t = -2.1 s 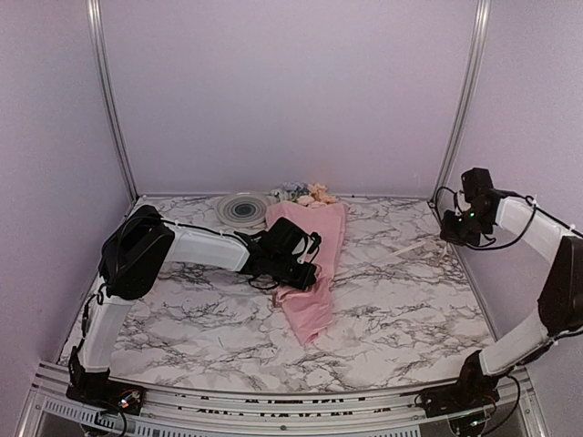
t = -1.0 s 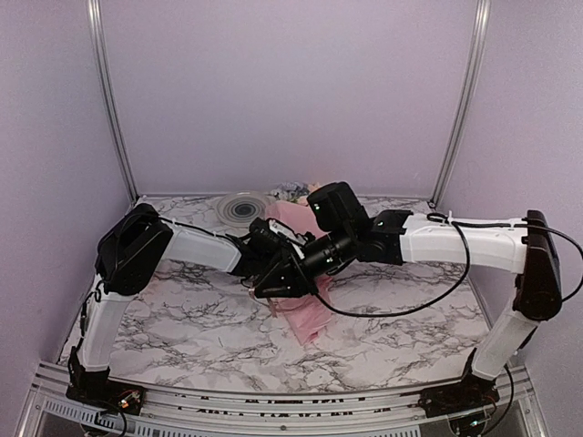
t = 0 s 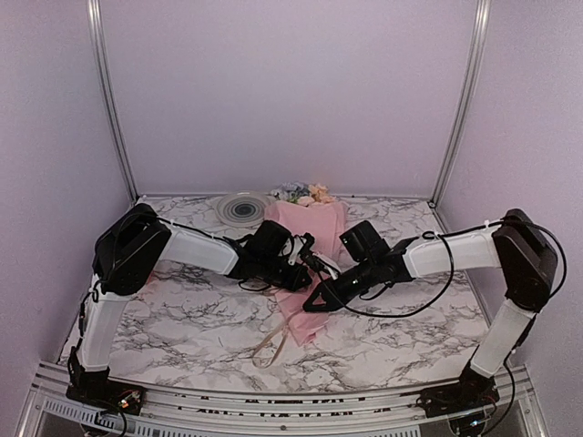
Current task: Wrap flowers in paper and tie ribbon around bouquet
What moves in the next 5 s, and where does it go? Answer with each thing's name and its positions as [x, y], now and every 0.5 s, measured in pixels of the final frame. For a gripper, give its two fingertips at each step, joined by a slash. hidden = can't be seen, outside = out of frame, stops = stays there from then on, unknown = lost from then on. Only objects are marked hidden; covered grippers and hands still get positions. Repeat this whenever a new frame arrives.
robot's left gripper: [309, 283]/[309, 283] [308, 282]/[308, 282] [309, 271]/[309, 271] [300, 305]/[306, 309] [291, 285]/[306, 298] [255, 276]/[265, 282] [237, 268]/[249, 273] [233, 273]/[245, 272] [245, 273]/[245, 273] [277, 245]/[277, 245] [328, 290]/[328, 290]
robot's right gripper: [305, 308]/[308, 307] [313, 321]/[314, 321] [311, 320]/[311, 320] [311, 320]/[311, 320] [311, 320]/[311, 320] [311, 320]/[311, 320] [311, 320]/[311, 320] [310, 320]/[310, 320] [310, 320]/[310, 320] stops

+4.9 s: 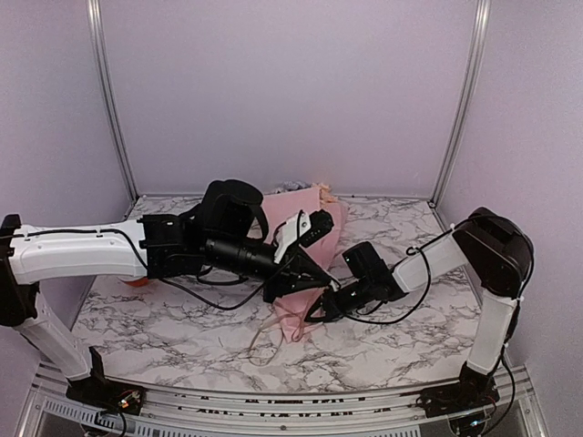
beige ribbon: [283, 324] [284, 330] [284, 337] [284, 337] [284, 337] [283, 334] [278, 326] [274, 318] [271, 311] stops
robot's left gripper: [329, 282]/[329, 283] [315, 311]/[319, 334] [296, 302]/[300, 310] [289, 305]/[297, 319] [291, 308]/[298, 325] [295, 318]/[295, 318] [282, 286]/[282, 286] [274, 259]/[275, 261] [275, 267]/[286, 283] [281, 279]/[289, 297] [282, 286]/[282, 286]

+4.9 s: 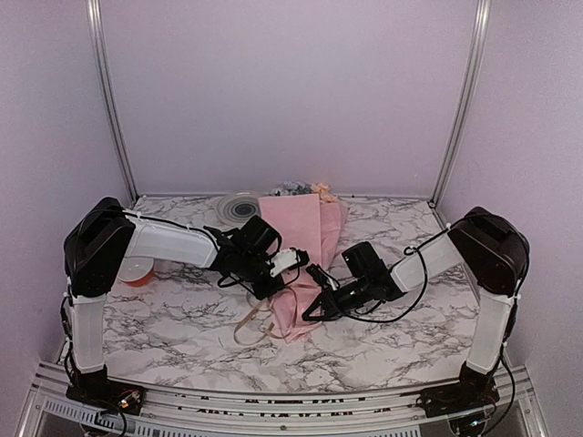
beige ribbon: [269, 313] [276, 306] [283, 298] [286, 297] [288, 296] [289, 296] [289, 296] [289, 296] [287, 296] [282, 295] [279, 296]
robot's left gripper: [282, 288]/[282, 288] [275, 250]/[275, 250] [276, 278]/[276, 278] [283, 309]/[283, 309] [287, 307]/[287, 307] [288, 307]/[289, 307] [289, 307]/[289, 307] [289, 307]/[289, 308] [288, 305]/[290, 308] [268, 268]/[283, 280] [228, 293]/[243, 300]
robot's right gripper: [305, 317]/[305, 317] [305, 317]/[305, 317] [305, 317]/[305, 317] [305, 317]/[305, 317] [314, 311]/[314, 311] [306, 260]/[306, 260] [300, 267]/[302, 268] [297, 280]/[303, 280] [293, 283]/[293, 283] [302, 279]/[302, 279] [302, 279]/[302, 279]

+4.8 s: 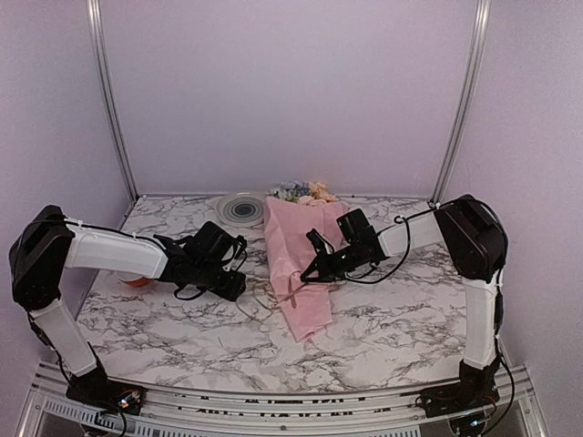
pink paper-wrapped bouquet: [303, 253] [303, 253] [300, 251] [310, 248] [315, 247] stops
beige ribbon: [279, 296] [279, 296] [288, 278] [305, 279] [313, 279] [314, 278] [314, 278] [319, 277] [324, 276] stops
robot's left gripper: [226, 281]/[245, 290] [243, 295]/[243, 295] [235, 292]/[236, 292] [205, 284]/[205, 284] [189, 279]/[189, 279] [185, 281]/[185, 281] [209, 258]/[210, 258] [279, 232]/[279, 233] [286, 236]/[287, 236] [284, 231]/[284, 231] [277, 226]/[277, 226]
robot's right gripper: [302, 279]/[302, 279] [304, 276]/[304, 276] [329, 246]/[329, 246] [419, 267]/[419, 267] [435, 275]/[435, 275] [436, 276]/[436, 276] [420, 243]/[420, 243] [398, 247]/[398, 247] [379, 242]/[405, 242] [294, 256]/[302, 239] [286, 262]/[288, 257]

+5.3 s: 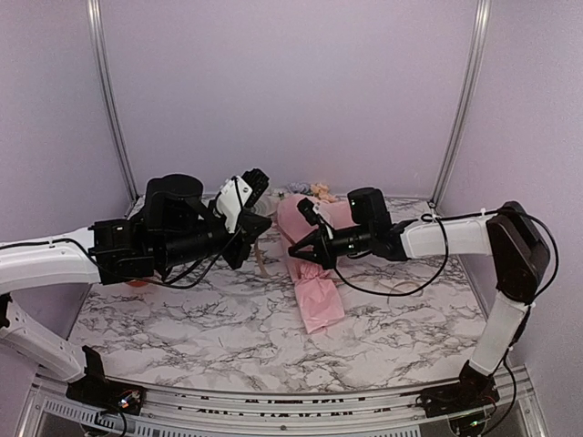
beige ribbon: [326, 276] [329, 283] [329, 286] stops
robot's left gripper: [271, 225]/[271, 225] [267, 321]/[276, 339] [287, 262]/[300, 275] [299, 263]/[299, 263] [301, 269]/[302, 269] [298, 272]/[298, 272] [293, 278]/[294, 278] [293, 278]/[293, 278] [273, 269]/[282, 277] [277, 257]/[289, 262] [284, 257]/[293, 259]
robot's right gripper: [291, 252]/[291, 252] [298, 246]/[298, 246] [298, 246]/[298, 246] [298, 246]/[298, 246] [298, 247]/[299, 245] [311, 250]/[315, 245] [296, 259]/[302, 252] [290, 261]/[290, 261] [291, 262]/[291, 262] stops

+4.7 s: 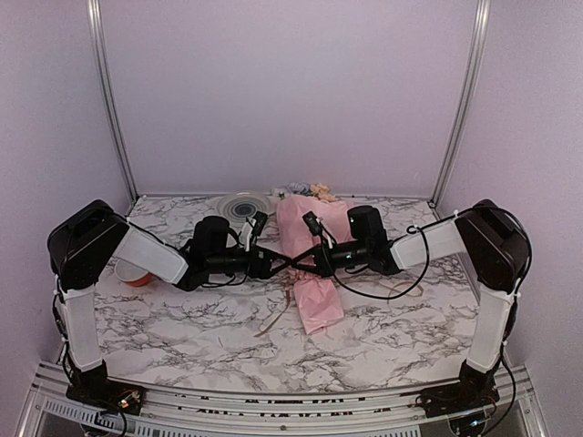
beige ribbon: [329, 288] [329, 288] [329, 288] [329, 288] [329, 288] [329, 286] [324, 280] [316, 282] [309, 283] stops
robot's left gripper: [277, 257]/[290, 262] [287, 256]/[291, 257] [288, 256]/[288, 256] [294, 260]/[294, 260] [294, 269]/[294, 269] [294, 268]/[294, 268] [295, 269]/[295, 269] [297, 272]/[297, 272] [294, 276]/[294, 277] stops
robot's right gripper: [292, 265]/[292, 265] [292, 267]/[292, 267] [294, 265]/[299, 262] [380, 261]/[396, 260] [394, 280]/[408, 280] [397, 280]/[398, 280] [363, 222]/[363, 222] [269, 187]/[269, 187] [348, 237]/[354, 238] [334, 250]/[346, 254] [330, 258]/[340, 262]

